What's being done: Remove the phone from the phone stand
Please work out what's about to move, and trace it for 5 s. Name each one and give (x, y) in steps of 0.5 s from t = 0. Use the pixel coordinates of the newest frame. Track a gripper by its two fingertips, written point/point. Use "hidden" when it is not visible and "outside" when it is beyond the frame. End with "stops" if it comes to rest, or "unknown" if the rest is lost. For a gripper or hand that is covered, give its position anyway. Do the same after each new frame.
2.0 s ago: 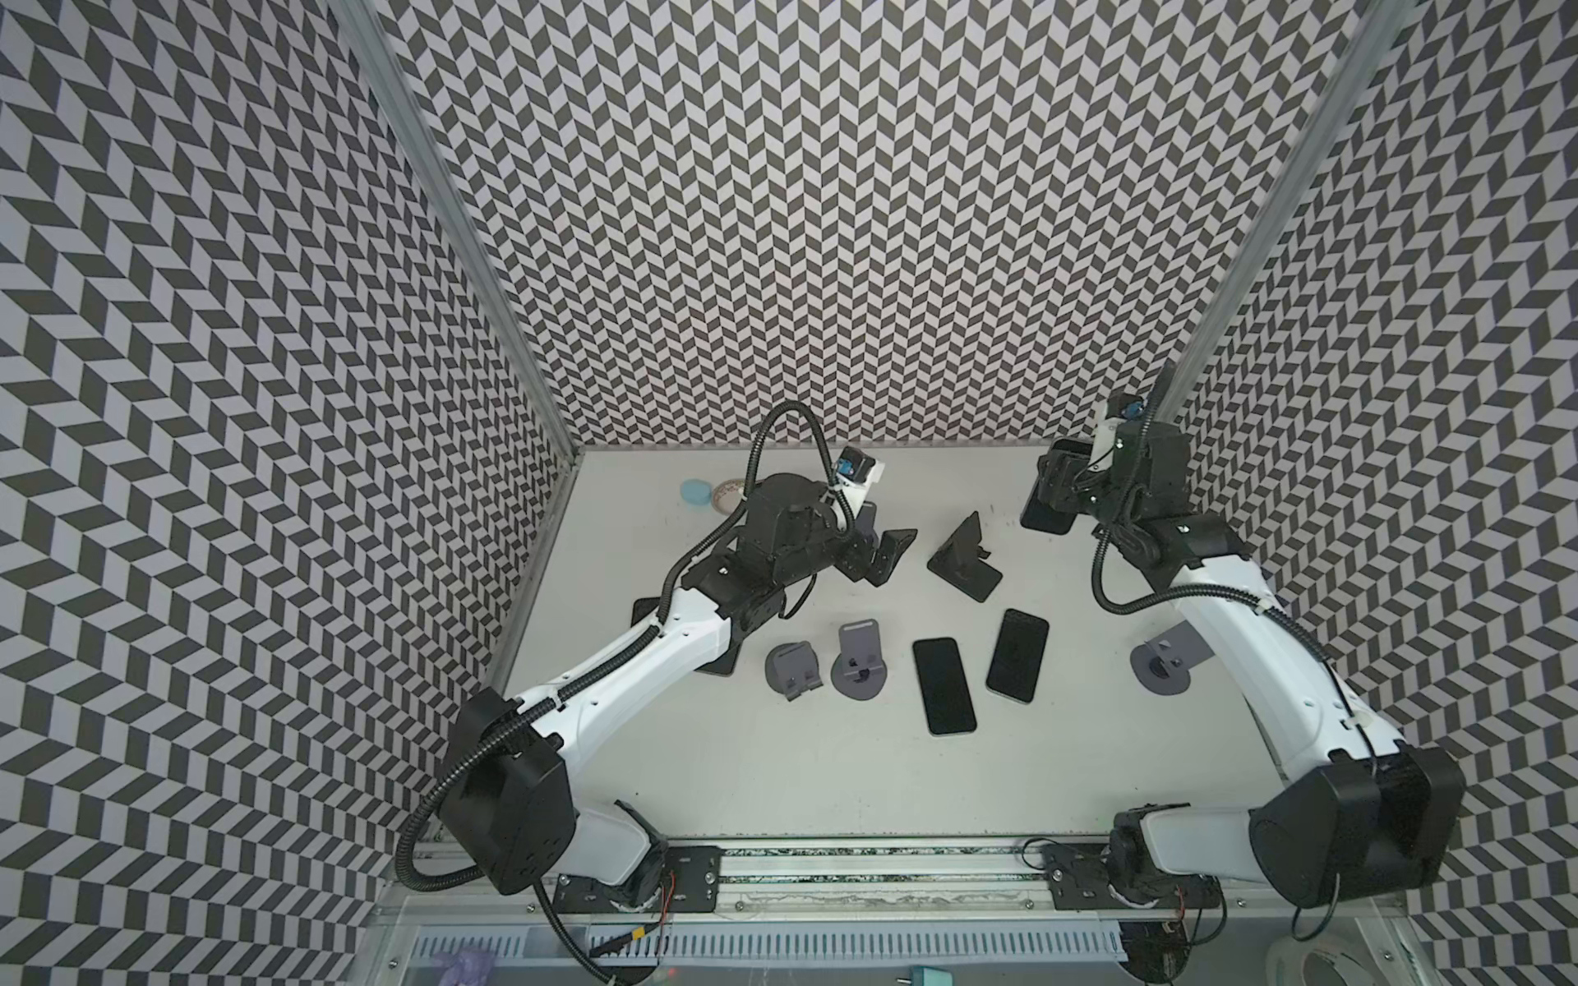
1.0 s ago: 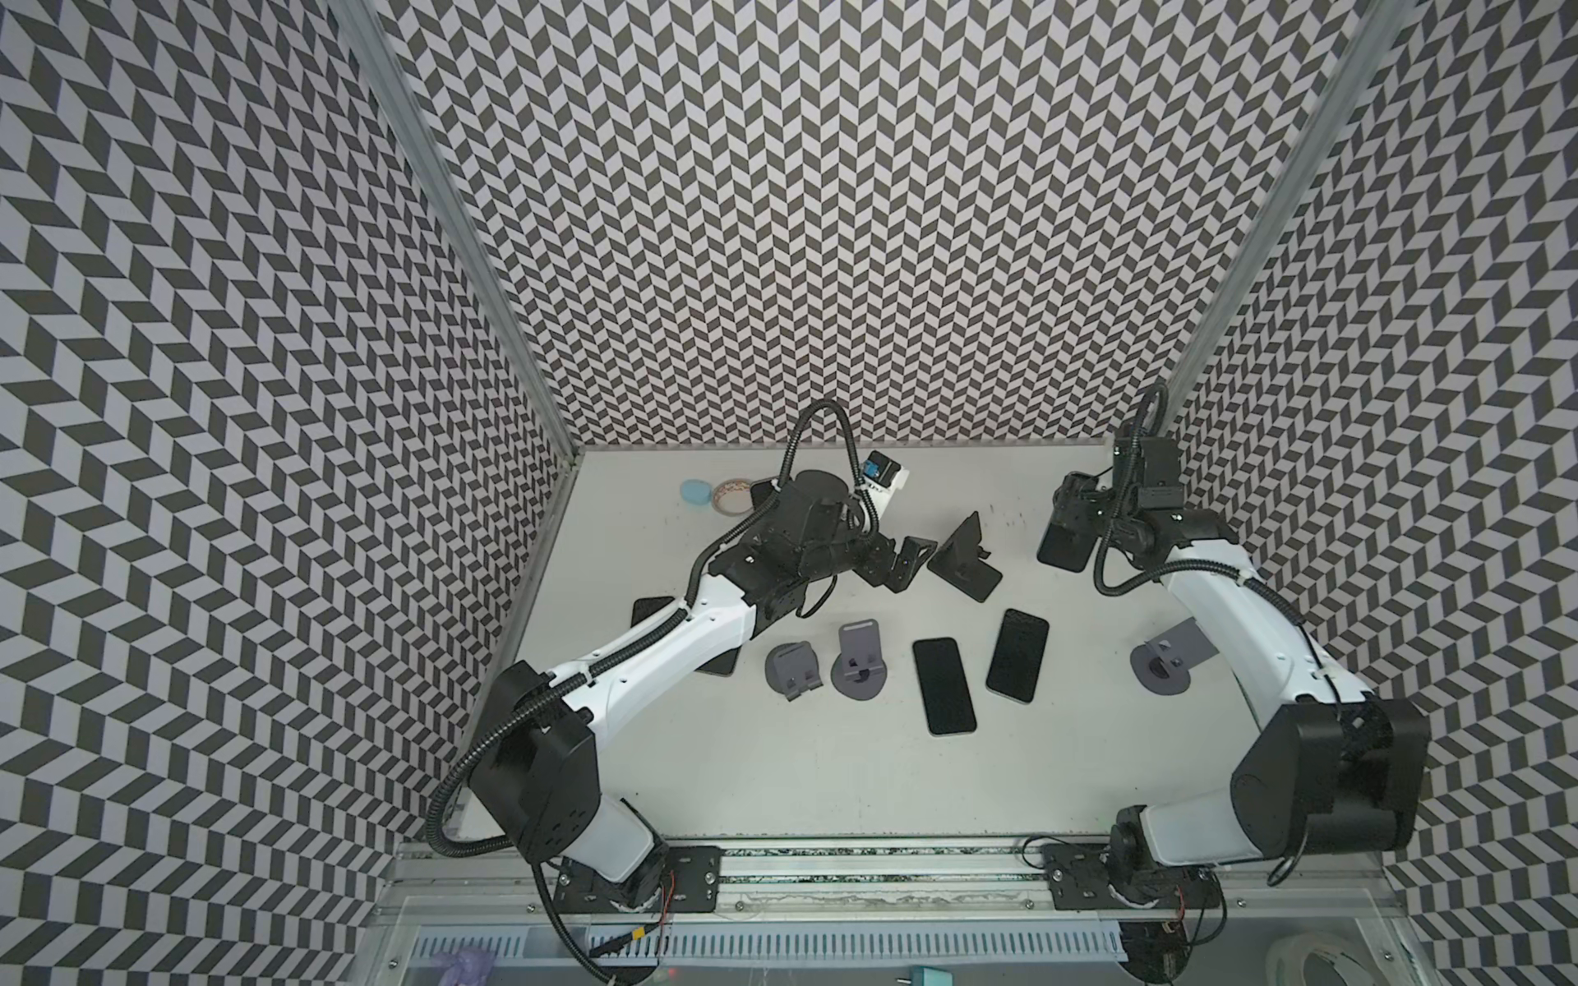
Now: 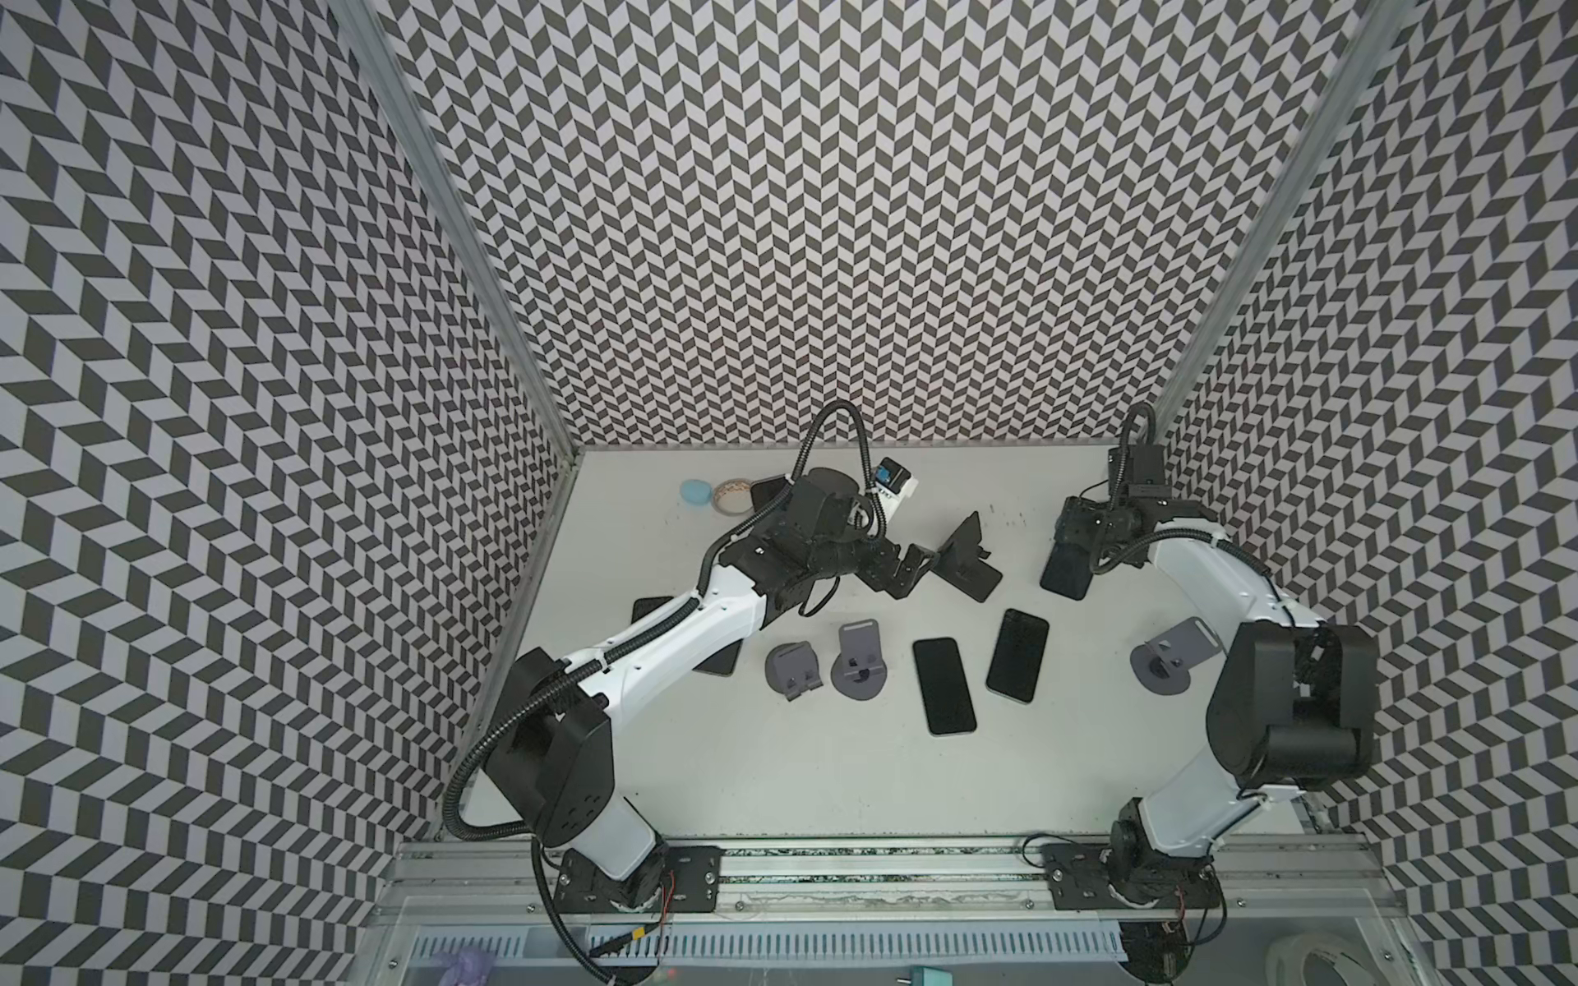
left gripper: (922, 547)/(939, 555) (924, 544)/(941, 555) (920, 539)/(937, 552) (915, 535)/(933, 548) (912, 532)/(931, 546) (909, 529)/(928, 543) (907, 528)/(927, 542) (907, 528)/(927, 542) (907, 528)/(927, 542) (903, 525)/(925, 540) (898, 518)/(920, 533)

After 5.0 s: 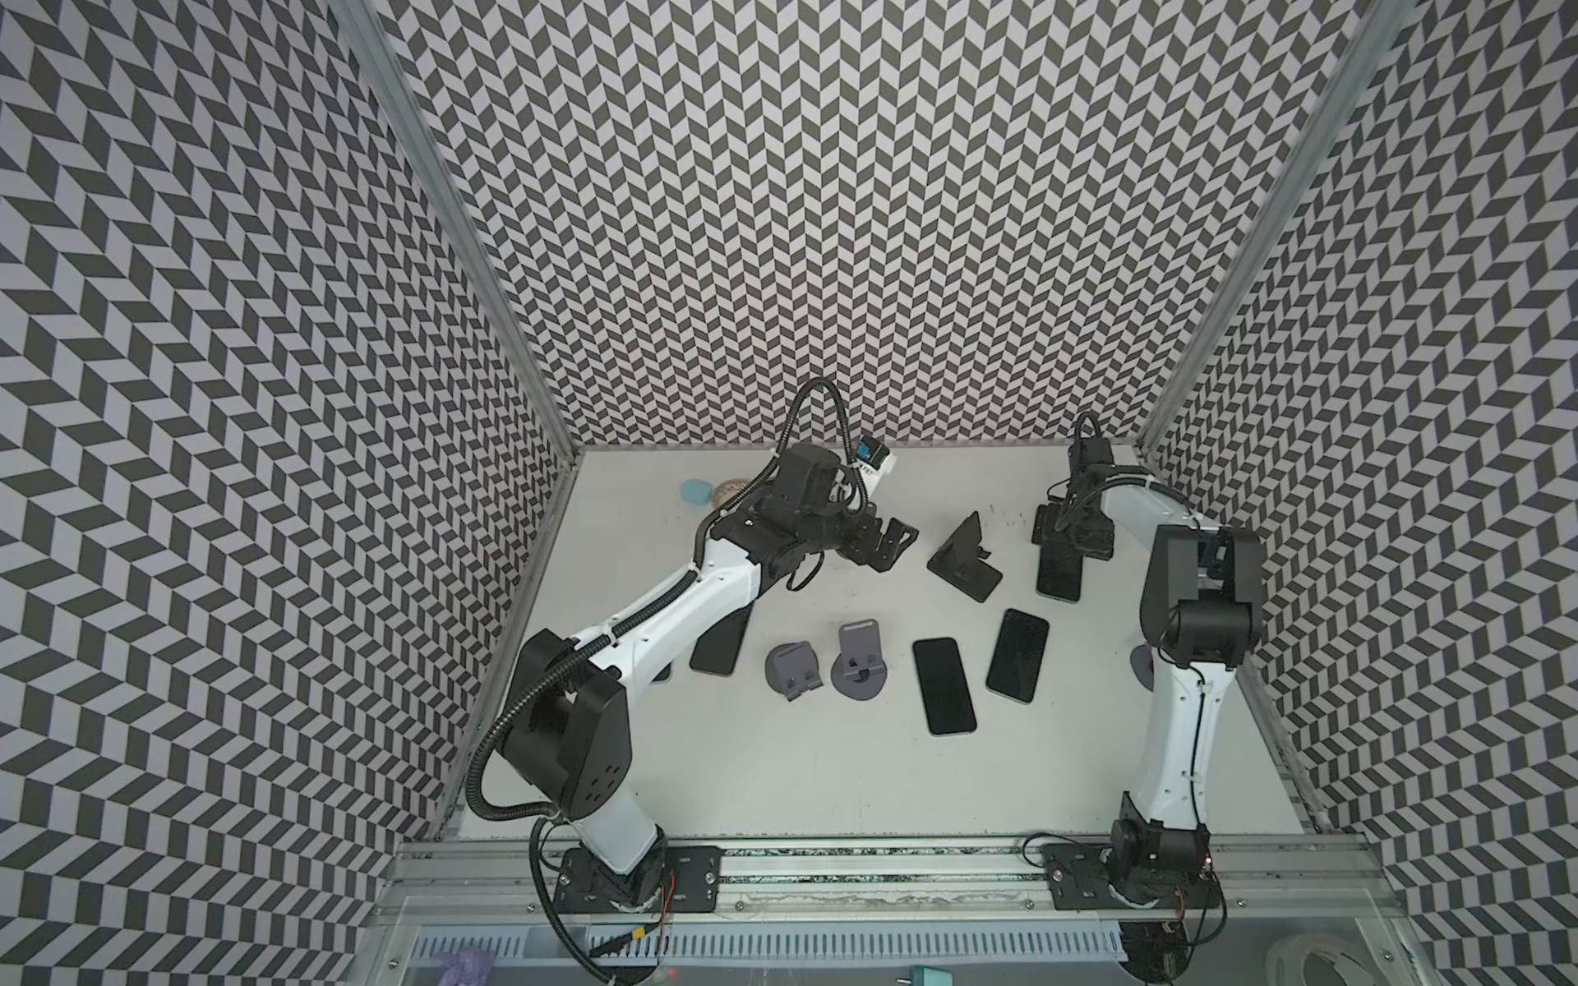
left gripper: (897, 518)/(920, 532) (892, 508)/(912, 521) (885, 499)/(905, 507) (871, 477)/(890, 480) (836, 466)/(857, 463) (801, 454)/(825, 449) (780, 459)/(819, 452) (765, 477)/(812, 470) (761, 487)/(811, 480) (758, 495)/(811, 488) (755, 501)/(810, 494)
right gripper: (1033, 540)/(1085, 547) (1037, 518)/(1087, 527) (1046, 492)/(1090, 501) (1061, 462)/(1090, 470) (1025, 451)/(1044, 465) (937, 474)/(951, 497) (920, 486)/(934, 513) (915, 493)/(932, 520) (918, 491)/(934, 518) (910, 491)/(928, 519) (903, 492)/(923, 522)

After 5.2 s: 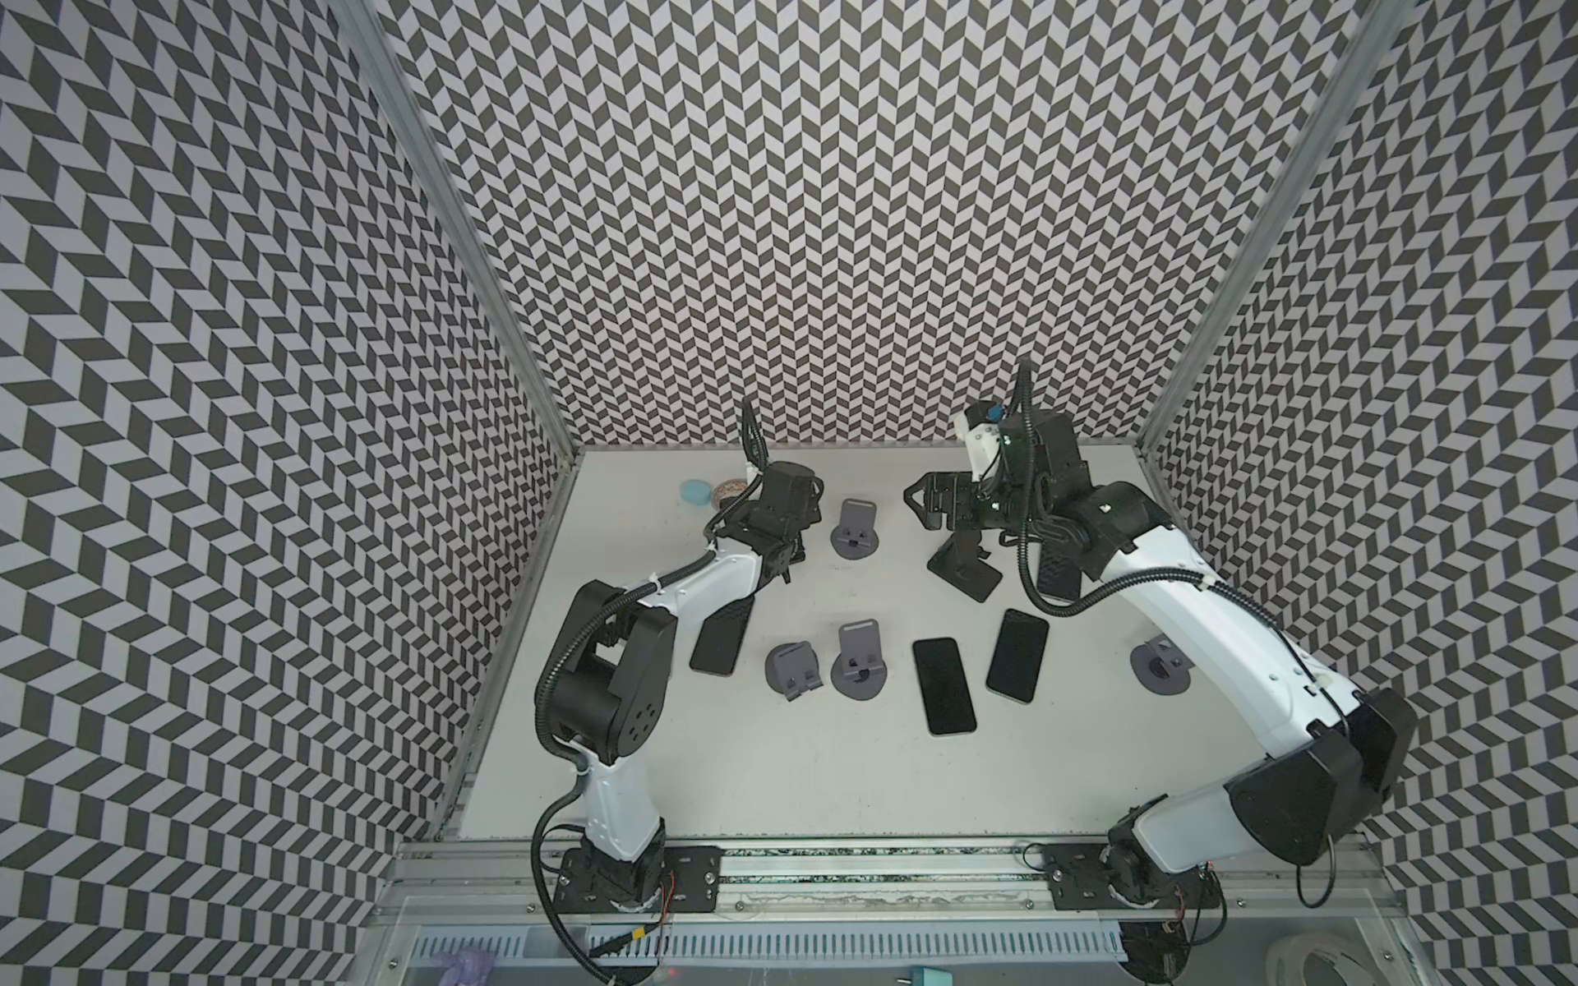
black smartphone: (777, 515) hidden hidden hidden hidden hidden hidden hidden (767, 506) (744, 496) (720, 489)
left gripper: (754, 503)/(809, 495) (752, 510)/(806, 503) (754, 512)/(803, 505) (754, 513)/(801, 505) (753, 511)/(800, 504) (751, 510)/(798, 503) (750, 510)/(797, 503) (748, 504)/(795, 498) (743, 495)/(790, 491) (722, 482)/(770, 478) (699, 472)/(748, 470)
right gripper: (902, 493)/(922, 523) (902, 496)/(922, 523) (901, 499)/(920, 526) (900, 502)/(920, 529) (900, 504)/(920, 531) (900, 505)/(920, 532) (900, 505)/(920, 532) (899, 505)/(918, 532) (891, 505)/(911, 532) (860, 504)/(882, 531) (826, 506)/(849, 533)

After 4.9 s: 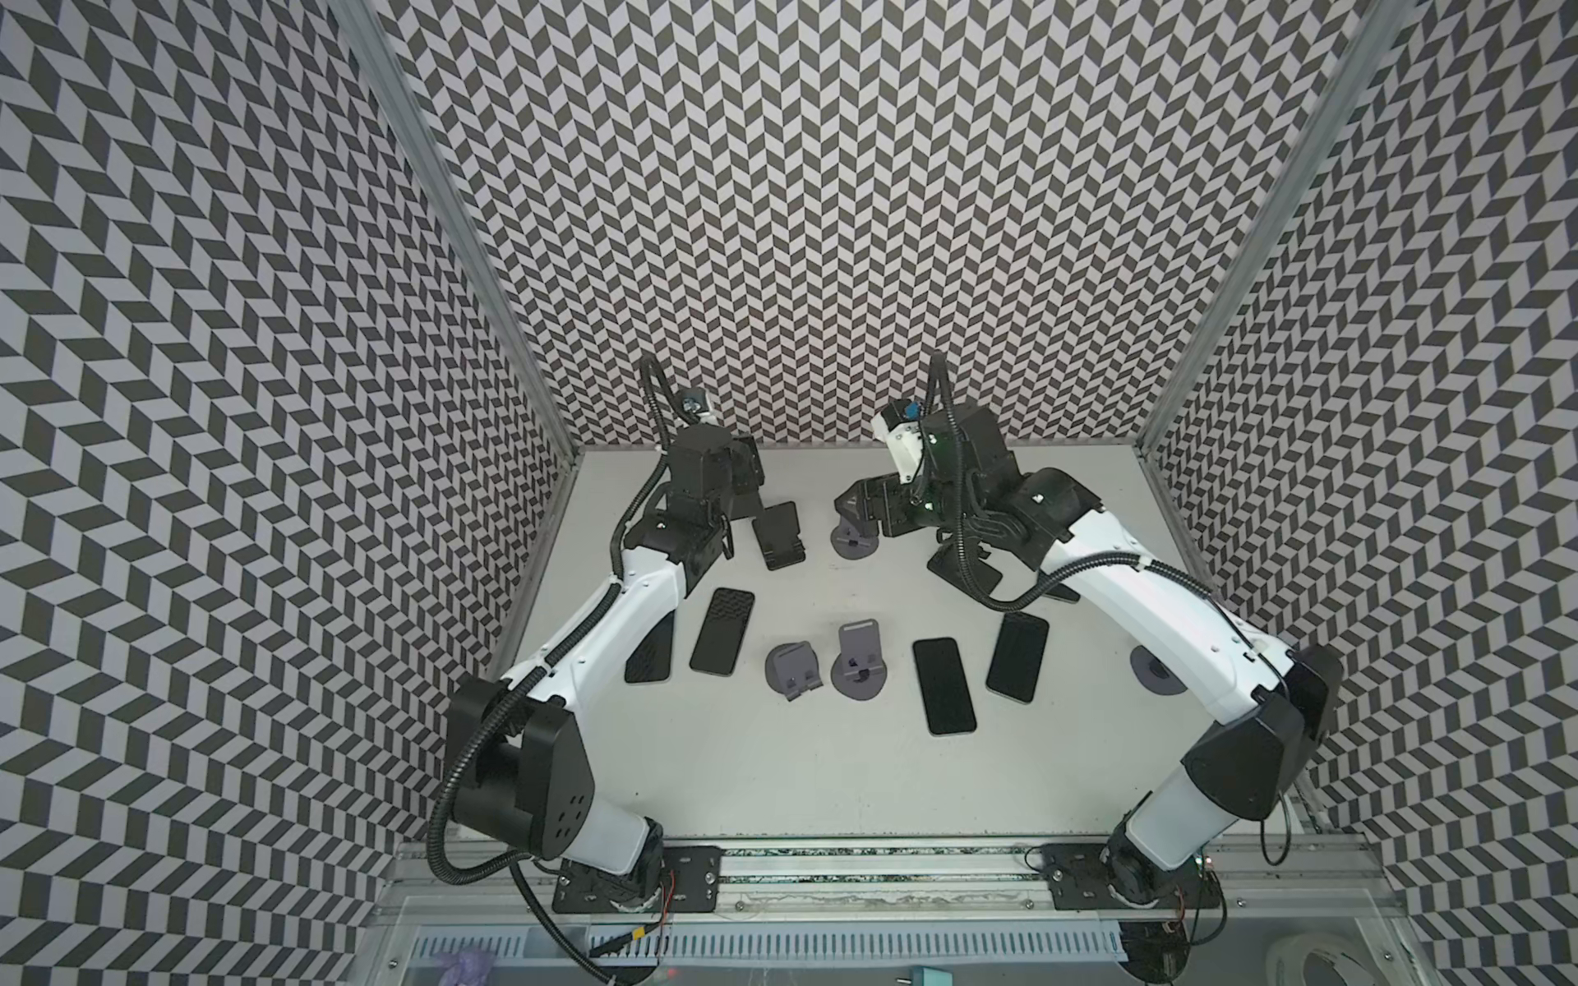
black smartphone: (725, 488) (704, 498) (692, 521) (688, 533) (688, 544) stops
left gripper: (705, 471)/(754, 468) (680, 483)/(729, 480) (670, 504)/(717, 502) (666, 517)/(713, 515) (667, 529)/(713, 528) (667, 532)/(711, 532) (664, 530)/(709, 530) (661, 534)/(706, 534) (661, 535)/(705, 535) (657, 537)/(709, 537) (670, 583)/(696, 583)
right gripper: (836, 503)/(858, 530) (800, 514)/(825, 541) (790, 517)/(815, 544) (786, 519)/(811, 548) (786, 526)/(811, 556) (790, 533)/(813, 563) (792, 530)/(814, 560) (792, 528)/(814, 557) (792, 529)/(814, 559) (797, 536)/(820, 565) (1033, 572)/(1056, 583)

